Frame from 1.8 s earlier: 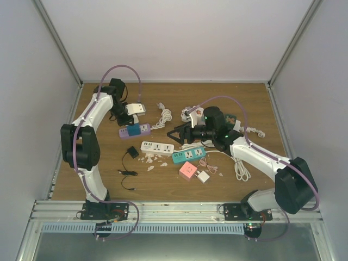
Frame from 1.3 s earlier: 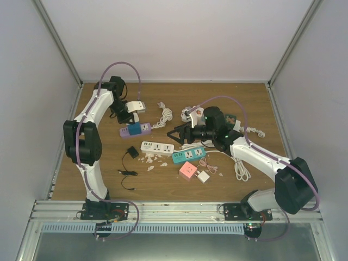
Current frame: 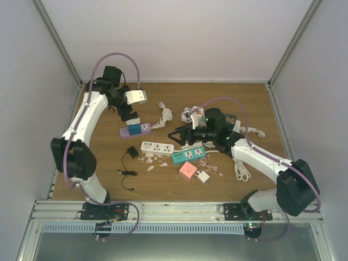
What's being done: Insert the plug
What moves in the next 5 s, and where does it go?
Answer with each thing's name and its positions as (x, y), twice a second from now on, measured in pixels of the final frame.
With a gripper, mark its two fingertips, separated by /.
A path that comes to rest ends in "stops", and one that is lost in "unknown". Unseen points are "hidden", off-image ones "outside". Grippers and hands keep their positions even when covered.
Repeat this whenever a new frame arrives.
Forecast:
pink cube socket: (188, 171) (188, 171) (188, 171) (188, 171) hidden hidden (180, 155) (176, 147) (173, 143) (172, 141) (174, 142)
robot's left gripper: (133, 99)/(138, 118) (119, 81)/(139, 94) (117, 123)/(136, 129) (115, 126)/(133, 132) (116, 127)/(134, 133) (119, 128)/(136, 134) (130, 129)/(144, 132) (159, 145)/(172, 152) (167, 144)/(181, 150) (168, 143)/(178, 147) (170, 143)/(178, 149)
robot's right gripper: (169, 135)/(176, 130) (178, 132)/(190, 130) (190, 142)/(205, 139) (181, 167)/(197, 159) (179, 175)/(193, 166) (180, 172)/(191, 165) (176, 151)/(188, 151) (176, 140)/(185, 146) (174, 138)/(181, 144) (171, 138)/(180, 145) (185, 139)/(196, 133)

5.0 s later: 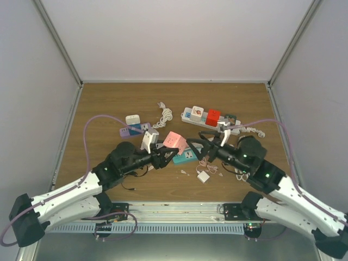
pink cube socket: (175, 142) (176, 143) (176, 150) (172, 147) (166, 138) (164, 128) (162, 135) (158, 139) (157, 142) (157, 143) (153, 142)
robot's left gripper: (170, 142)/(177, 149) (172, 142)/(174, 150) (174, 147)/(172, 157) (170, 146)/(169, 157) (126, 132)/(141, 139) (110, 143)/(129, 147) (109, 144)/(129, 145) stops
robot's right gripper: (187, 140)/(198, 133) (183, 150)/(191, 139) (179, 152)/(181, 140) (174, 152)/(174, 144) (163, 134)/(169, 128) (162, 130)/(168, 122) (160, 140)/(164, 130) (156, 146)/(158, 135) stops

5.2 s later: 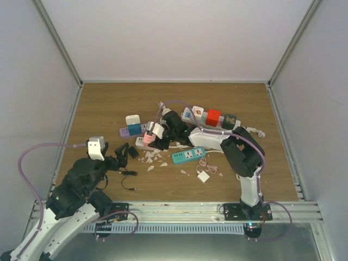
white charger with pink cable: (203, 177) (203, 177) (203, 177) (203, 177) (203, 177) (203, 177) (203, 177) hidden hidden hidden (189, 136)
robot's left gripper: (108, 143)/(128, 144) (108, 143)/(128, 144) (108, 143)/(128, 144) (109, 143)/(129, 144) (109, 143)/(129, 144) (126, 142)/(144, 149) (133, 141)/(150, 149) (133, 143)/(150, 152) (134, 144)/(150, 153) (145, 148)/(158, 152) (164, 141)/(174, 149)
robot's right gripper: (150, 146)/(153, 135) (150, 144)/(154, 134) (153, 144)/(158, 133) (154, 147)/(163, 131) (160, 133)/(176, 121) (195, 155)/(215, 154) (198, 170)/(213, 168) (193, 178)/(206, 176) (194, 176)/(202, 175) (190, 151)/(199, 151) (187, 131)/(194, 134)

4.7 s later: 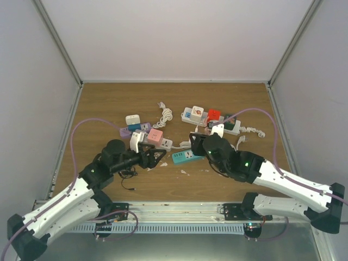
white charger with pink cable: (196, 136) (182, 135) (177, 137) (180, 143) (182, 146) (192, 142) (197, 140) hidden hidden hidden hidden
robot's left gripper: (154, 147)/(165, 151) (171, 140)/(180, 147) (174, 138)/(179, 141) (178, 142)/(182, 147) (180, 146)/(183, 152) (164, 140)/(175, 148) (131, 143)/(147, 149) (127, 146)/(144, 152) stops
robot's right gripper: (191, 135)/(200, 136) (181, 131)/(186, 136) (175, 133)/(180, 139) (178, 133)/(183, 139) (180, 142)/(182, 145) (189, 135)/(196, 135) (195, 136)/(203, 134) (189, 149)/(197, 146) (196, 151)/(204, 148) (196, 147)/(204, 143) (194, 148)/(202, 144)

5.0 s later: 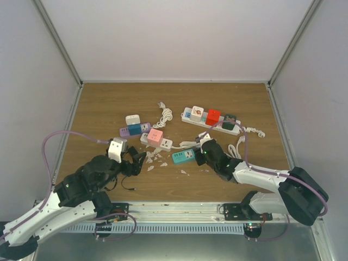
robot's left gripper: (128, 147)/(146, 153) (128, 147)/(146, 153) (129, 147)/(148, 154) (130, 147)/(148, 154) (130, 148)/(149, 155) (134, 149)/(153, 157) (141, 150)/(159, 153) (122, 155)/(135, 150) (128, 155)/(138, 149) (131, 151)/(139, 147) (135, 145)/(142, 142)
robot's right gripper: (194, 148)/(202, 144) (195, 147)/(203, 145) (194, 152)/(202, 149) (189, 150)/(197, 148) (188, 151)/(197, 149) (181, 143)/(199, 139) (188, 142)/(203, 140) (179, 151)/(191, 148) (175, 152)/(186, 149) (177, 151)/(189, 148) (177, 150)/(189, 148)

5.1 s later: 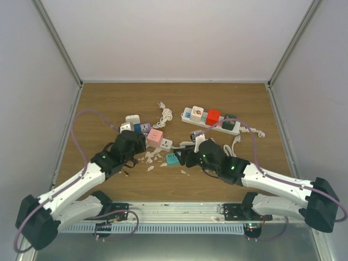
black adapter with cable: hidden hidden (144, 139) (148, 131) (157, 118) (160, 110) (152, 119) (152, 127) (153, 129) stops
robot's left gripper: (138, 139)/(144, 137) (145, 129)/(151, 130) (141, 133)/(148, 138) (143, 135)/(149, 141) (137, 126)/(155, 143) (117, 123)/(136, 129) (110, 138)/(130, 144) stops
robot's right gripper: (174, 151)/(186, 147) (162, 136)/(173, 131) (141, 138)/(152, 132) (141, 138)/(147, 135) (148, 129)/(152, 126) (158, 107)/(162, 104) (150, 119)/(153, 115) (150, 128)/(153, 124) (151, 131)/(154, 127) stops

